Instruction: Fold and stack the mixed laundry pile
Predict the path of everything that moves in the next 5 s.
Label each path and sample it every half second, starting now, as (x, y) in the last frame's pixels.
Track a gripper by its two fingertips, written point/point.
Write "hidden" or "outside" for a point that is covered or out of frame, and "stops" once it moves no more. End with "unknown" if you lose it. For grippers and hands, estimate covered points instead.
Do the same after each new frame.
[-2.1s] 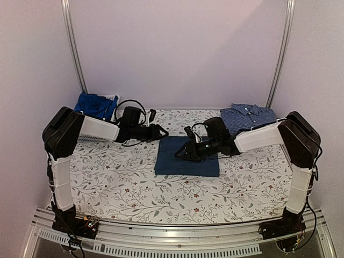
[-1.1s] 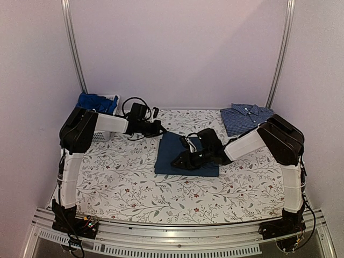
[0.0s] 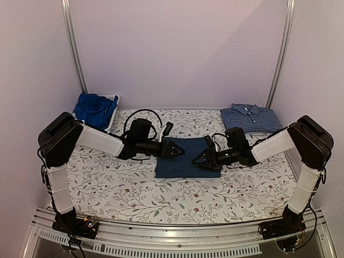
dark blue T-shirt: (188, 158) (188, 158) (188, 158) (188, 158) (188, 159) (188, 159) (189, 160) (191, 160) (194, 159) (202, 157) (238, 152)
robot's left gripper: (177, 152)/(183, 152) (159, 161)/(167, 160) (194, 154)/(202, 164) (214, 173)/(217, 181) (214, 178)/(214, 178) (214, 176)/(214, 177) (216, 174)/(216, 174) (214, 180)/(214, 180) (212, 172)/(215, 181) (176, 143)/(191, 155) (166, 144)/(182, 154)
robot's right gripper: (192, 163)/(198, 167) (203, 172)/(207, 177) (223, 159)/(229, 165) (226, 164)/(232, 171) (223, 168)/(230, 176) (216, 166)/(221, 176) (210, 164)/(213, 174) (205, 159)/(207, 167) (207, 161)/(207, 162) (218, 155)/(219, 156) (261, 143)/(262, 143)

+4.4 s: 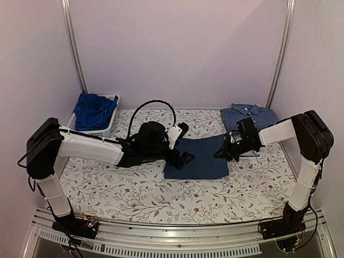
dark blue T-shirt: (197, 158) (233, 152) (268, 147) (265, 148) (225, 156) (207, 158) (206, 158) (197, 159) (178, 167) stops
robot's left gripper: (180, 144)/(195, 158) (167, 143)/(183, 154) (159, 142)/(175, 151) (154, 141)/(170, 149) (137, 132)/(152, 134) (138, 136)/(153, 137) (179, 146)/(194, 151) (169, 150)/(184, 153) (152, 151)/(168, 156) (179, 162)/(191, 178) (200, 177)/(204, 188)
robot's right gripper: (215, 156)/(216, 157) (255, 147)/(256, 147) (292, 127)/(293, 127) (252, 133)/(253, 133) (199, 159)/(200, 158) (175, 147)/(186, 147) (209, 151)/(218, 153) (197, 158)/(203, 161) (191, 166)/(198, 168) (204, 159)/(209, 161) (205, 154)/(210, 157)

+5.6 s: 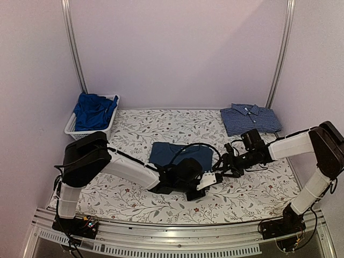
dark blue T-shirt: (179, 167) (179, 166) (180, 165) (181, 165) (186, 161) (205, 142) (218, 126) (229, 119) (238, 112) (243, 111) (247, 115)
robot's left gripper: (207, 188)/(207, 188) (210, 180)/(210, 180) (212, 177)/(212, 177) (213, 179)/(213, 179) (203, 162)/(212, 182) (187, 156)/(200, 174) (185, 156)/(198, 174) (185, 157)/(198, 175) (185, 160)/(197, 177) (184, 161)/(196, 178) (181, 159)/(195, 174)
robot's right gripper: (212, 169)/(221, 174) (210, 170)/(217, 180) (205, 171)/(209, 179) (198, 166)/(201, 173) (200, 161)/(201, 162) (219, 136)/(219, 137) (230, 117)/(231, 117) (241, 109)/(242, 109) (249, 100)/(250, 100) (260, 98)/(261, 98) (261, 109)/(262, 109)

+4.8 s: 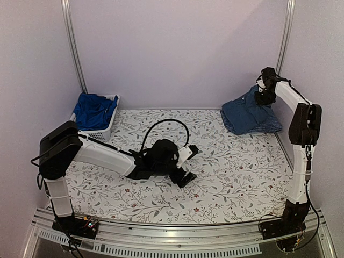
dark blue T-shirt: (246, 112) (249, 118) stops
bright blue pleated skirt: (94, 112) (94, 112) (94, 112) (94, 112) (94, 112) (94, 112) (94, 112) (95, 112) (94, 105) (123, 83) (161, 93)
robot's left gripper: (183, 160)/(196, 176) (176, 154)/(191, 167) (150, 125)/(168, 131) (132, 115)/(150, 117) (132, 121)/(149, 122) (111, 114)/(129, 110) (75, 116)/(89, 106) (81, 127)/(90, 122) (89, 94)/(89, 94) (119, 50)/(119, 49) (147, 39)/(148, 39)
robot's right gripper: (260, 102)/(261, 102) (260, 111)/(270, 110) (261, 96)/(278, 96) (257, 101)/(268, 105) (259, 125)/(270, 131) (258, 100)/(270, 108) (232, 105)/(244, 109) (228, 113)/(241, 116) (228, 116)/(240, 120) (228, 113)/(240, 117) (229, 111)/(240, 115)

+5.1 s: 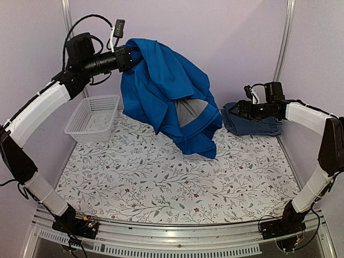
bright blue pleated skirt: (171, 97) (184, 152) (197, 172) (197, 173) (197, 173) (197, 173) (194, 169) (198, 143) (195, 142) (189, 143) (192, 131)
robot's left gripper: (150, 52)/(150, 52) (202, 136)/(203, 138) (164, 131)/(178, 145) (160, 158)/(174, 166) (163, 158)/(177, 166) (154, 157)/(168, 163) (148, 158)/(163, 164) (146, 157)/(158, 167) (158, 151)/(172, 171) (160, 150)/(175, 171) (170, 147)/(193, 165)
robot's right gripper: (229, 111)/(240, 115) (230, 115)/(241, 118) (225, 129)/(235, 130) (195, 174)/(205, 164) (197, 175)/(211, 160) (201, 170)/(207, 160) (198, 132)/(199, 131) (209, 80)/(210, 80) (202, 82)/(203, 81) (201, 79)/(202, 78) (202, 63)/(203, 63)

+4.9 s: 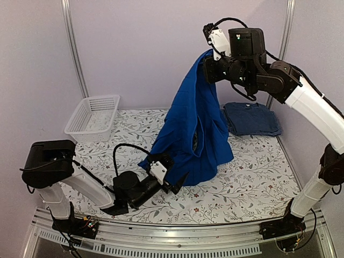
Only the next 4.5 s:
bright blue pleated skirt: (192, 131) (192, 131) (194, 131) (199, 129) (188, 120) (181, 118) (175, 143) (173, 172) stops
robot's left gripper: (170, 152)/(190, 171) (176, 142)/(200, 158) (182, 134)/(207, 146) (166, 128)/(168, 129) (146, 99)/(146, 99) (129, 73)/(129, 73) (129, 81)/(130, 81) (120, 114)/(133, 112) (126, 138)/(137, 136) (129, 151)/(138, 150)
robot's right gripper: (203, 62)/(204, 61) (203, 63)/(204, 63) (204, 62)/(205, 62) (215, 66)/(216, 66) (230, 72)/(231, 72) (231, 79)/(232, 78) (227, 87)/(232, 87) (217, 125)/(227, 128) (212, 144)/(222, 145) (213, 150)/(220, 151)

